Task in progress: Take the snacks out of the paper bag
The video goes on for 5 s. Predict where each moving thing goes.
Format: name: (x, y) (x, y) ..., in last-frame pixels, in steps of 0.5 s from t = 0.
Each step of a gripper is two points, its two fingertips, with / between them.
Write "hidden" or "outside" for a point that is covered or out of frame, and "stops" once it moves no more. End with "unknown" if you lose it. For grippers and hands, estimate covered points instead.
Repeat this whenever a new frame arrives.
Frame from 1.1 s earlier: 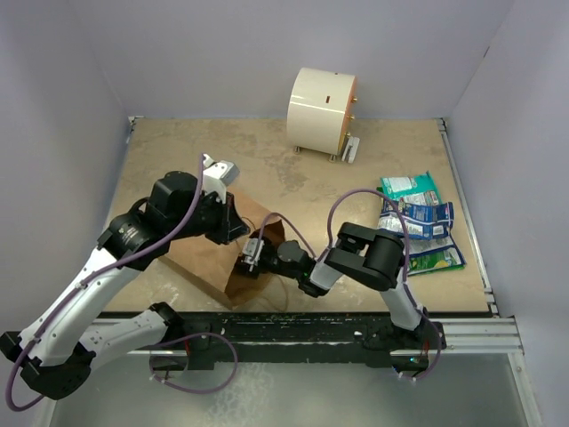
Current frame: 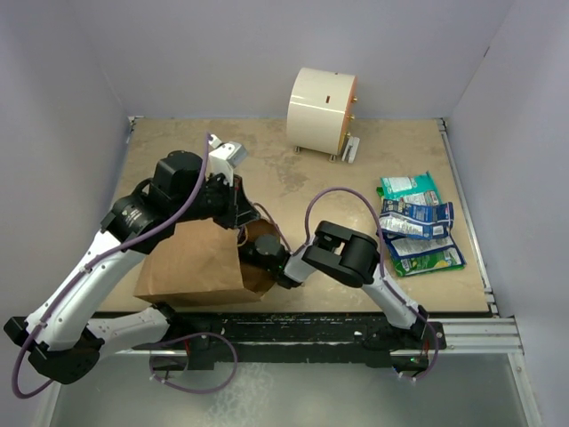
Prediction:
brown paper bag: (207, 262) (209, 255) (212, 254) (216, 253) (220, 252) (226, 249) (227, 249) (228, 249) (231, 235) (252, 213) (285, 197)
small red snack packet: hidden hidden hidden hidden hidden hidden (265, 265) (266, 264) (305, 237) (355, 207) (392, 188)
robot's left gripper: (260, 215)/(260, 215) (248, 212)/(248, 212) (258, 212)/(258, 212) (271, 210)/(271, 210) (260, 218)/(260, 218) (240, 218)/(240, 218) (235, 228)/(235, 228) (241, 222)/(241, 222) (248, 200)/(248, 200) (280, 145)/(280, 145) (281, 159)/(281, 159)
robot's right gripper: (203, 256)/(215, 227) (225, 266)/(233, 236) (211, 271)/(215, 245) (192, 270)/(194, 239) (199, 251)/(201, 244) (228, 244)/(228, 243) (260, 247)/(260, 247) (259, 249)/(259, 249) (290, 235)/(290, 235) (370, 186)/(370, 186) (410, 182)/(410, 182)

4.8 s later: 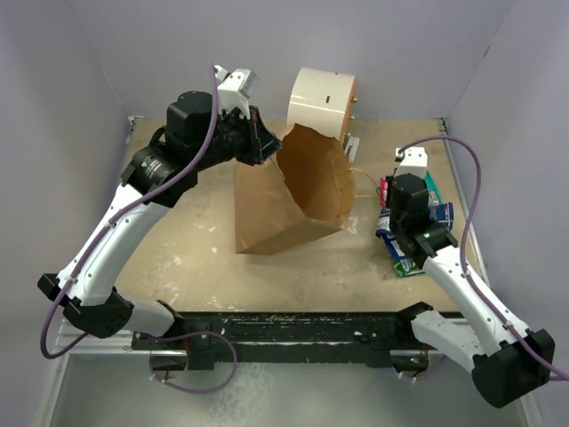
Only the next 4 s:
brown paper bag: (290, 192) (278, 205) (266, 206) (297, 199) (316, 204) (306, 207) stops
small red snack packet: (388, 191) (397, 183) (420, 188) (419, 191) (416, 195) (413, 204) stops
robot's left gripper: (283, 143)/(283, 143) (262, 158)/(262, 158) (279, 139)/(279, 139) (302, 127)/(302, 127) (271, 176)/(271, 176) (244, 174)/(268, 172) (214, 170)/(246, 168) (181, 149)/(219, 146) (140, 136)/(181, 134)
robot's right gripper: (401, 183)/(401, 183) (411, 177)/(411, 177) (435, 186)/(435, 186) (431, 189)/(431, 189) (427, 193)/(427, 193) (420, 201)/(430, 203) (416, 181)/(450, 186) (388, 130)/(426, 130) (430, 150)/(472, 145)

